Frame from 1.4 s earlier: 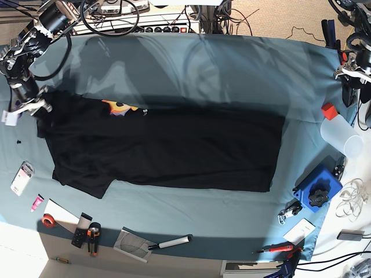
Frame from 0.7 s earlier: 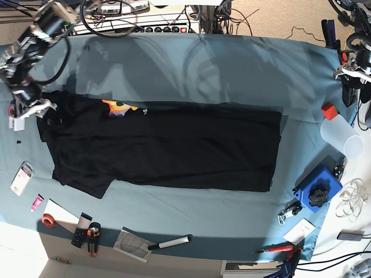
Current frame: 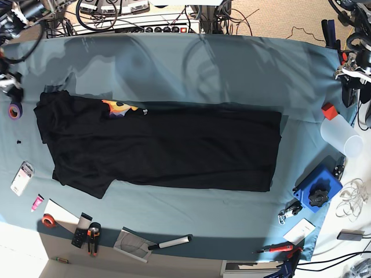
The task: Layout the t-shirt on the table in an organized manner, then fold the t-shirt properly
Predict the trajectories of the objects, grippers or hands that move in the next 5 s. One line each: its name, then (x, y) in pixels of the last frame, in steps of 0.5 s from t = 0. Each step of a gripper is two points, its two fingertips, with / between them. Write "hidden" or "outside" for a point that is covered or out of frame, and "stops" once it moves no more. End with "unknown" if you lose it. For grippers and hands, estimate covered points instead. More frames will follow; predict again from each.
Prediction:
black t-shirt: (157, 144) (157, 144) (157, 144) (157, 144) (157, 143) (157, 143) (150, 141) (148, 137) (146, 119) (147, 111) (147, 108)
robot's left gripper: (365, 105)/(350, 108) (365, 105)/(350, 108) (363, 106)/(348, 110) (314, 108)/(301, 112) (291, 115)/(280, 119) (279, 122)/(271, 126) (274, 117)/(273, 118) (276, 110)/(274, 111) (279, 90)/(278, 90) (283, 81)/(282, 81) (288, 79)/(279, 80)
robot's right gripper: (31, 98)/(25, 94) (59, 97)/(53, 93) (54, 104)/(47, 99) (61, 107)/(55, 101) (61, 107)/(55, 101) (61, 107)/(55, 101) (46, 104)/(45, 103) (37, 97)/(37, 96) (34, 78)/(34, 78) (39, 67)/(39, 66) (44, 70)/(41, 67)

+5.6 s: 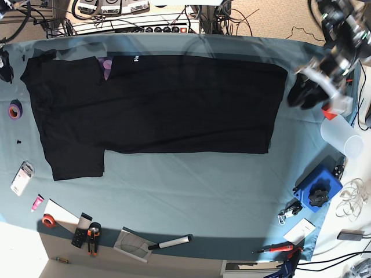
black t-shirt: (147, 108) (147, 108) (147, 108) (147, 108) (148, 109) (150, 111) (151, 112) (153, 114) stops
robot's left gripper: (302, 110)/(290, 107) (267, 138)/(253, 134) (264, 144)/(250, 142) (266, 145)/(253, 143) (256, 151)/(255, 151) (259, 176)/(258, 176) (258, 174)/(258, 174) stops
robot's right gripper: (14, 77)/(12, 74) (11, 93)/(9, 89) (11, 93)/(9, 90) (11, 93)/(9, 90) (11, 93)/(9, 90) (8, 97)/(5, 94) (5, 149)/(0, 146) (17, 155)/(11, 151) (49, 129)/(43, 126) (53, 117)/(52, 117) (32, 114)/(32, 114)

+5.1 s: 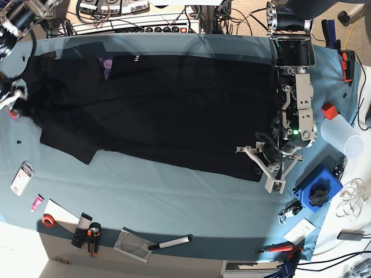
robot's left gripper: (257, 174)/(256, 174) (257, 174)/(256, 174) (257, 174)/(256, 174) (257, 174)/(256, 174) (277, 177)/(276, 177) (284, 178)/(284, 178) (284, 179)/(283, 178) (265, 187)/(256, 184) (263, 186)/(254, 184) (264, 178)/(254, 176) (248, 173)/(247, 173)
robot's right gripper: (35, 108)/(35, 108) (37, 100)/(30, 99) (11, 118)/(5, 116) (50, 131)/(44, 128) (30, 130)/(22, 125) (45, 127)/(37, 121) (59, 132)/(51, 126) (66, 137)/(58, 131) (67, 136)/(59, 130) (68, 135)/(60, 130) (62, 133)/(62, 133)

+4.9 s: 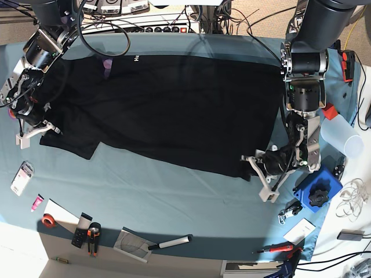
black t-shirt: (156, 112) (153, 116) (153, 116) (151, 104) (153, 95) (155, 87) (156, 87) (155, 87) (156, 87) (173, 87) (166, 87)
robot's left gripper: (248, 173)/(247, 172) (258, 180)/(258, 180) (264, 176)/(264, 177) (276, 151)/(276, 151) (278, 128)/(277, 128) (284, 114)/(283, 114) (283, 99)/(273, 96) (272, 103)/(260, 101) (268, 101)/(265, 100) (303, 110)/(301, 109) (273, 104)/(270, 102)
robot's right gripper: (63, 132)/(63, 131) (48, 164)/(48, 164) (46, 160)/(46, 160) (33, 127)/(33, 127) (27, 99)/(26, 99) (31, 93)/(31, 92) (48, 87)/(42, 85) (58, 88)/(52, 87) (56, 93)/(50, 91) stops

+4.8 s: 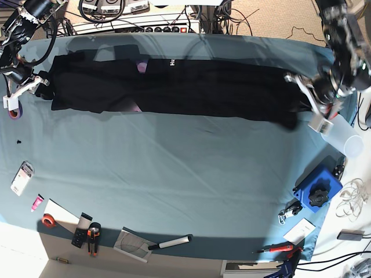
black t-shirt: (177, 87) (154, 87) (139, 87) (139, 87) (139, 87) (139, 87) (138, 87) (137, 86) (135, 86) (113, 94) (96, 101)
robot's left gripper: (289, 112)/(287, 110) (226, 100)/(223, 98) (156, 96)/(154, 94) (150, 108)/(137, 96) (148, 116)/(134, 103) (149, 118)/(135, 106) (149, 118)/(134, 106) (148, 121)/(133, 108) (148, 121)/(133, 108) (205, 133)/(205, 133) (271, 138)/(270, 138)
robot's right gripper: (56, 93)/(50, 91) (55, 94)/(49, 93) (55, 94)/(49, 93) (55, 94)/(49, 93) (31, 108)/(27, 105) (28, 99)/(17, 96) (67, 88)/(57, 84) (83, 95)/(77, 90) (80, 89)/(78, 89) (34, 122)/(32, 121) (46, 129)/(42, 129)

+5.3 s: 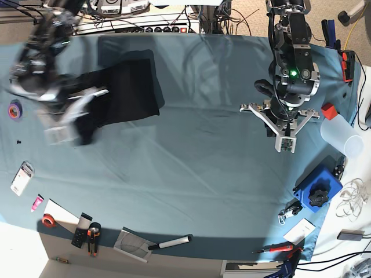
black t-shirt: (115, 96) (118, 94) (120, 92) (120, 92) (121, 90) (122, 91) (122, 89) stops
robot's left gripper: (272, 138)/(271, 138) (272, 140)/(271, 140) (272, 139)/(271, 139) (269, 136)/(268, 136) (269, 136)/(268, 136) (267, 136)/(267, 136) (242, 137)/(242, 137) (193, 121)/(193, 121) (200, 125)/(200, 125) (262, 134)/(262, 134) (298, 103)/(297, 103)
robot's right gripper: (99, 117)/(96, 119) (126, 102)/(123, 104) (125, 96)/(118, 101) (143, 98)/(129, 107) (103, 120)/(87, 125) (156, 80)/(143, 88) (117, 105)/(112, 107) (106, 96)/(106, 96) (114, 106)/(114, 106) (133, 96)/(133, 96) (80, 90)/(80, 90)

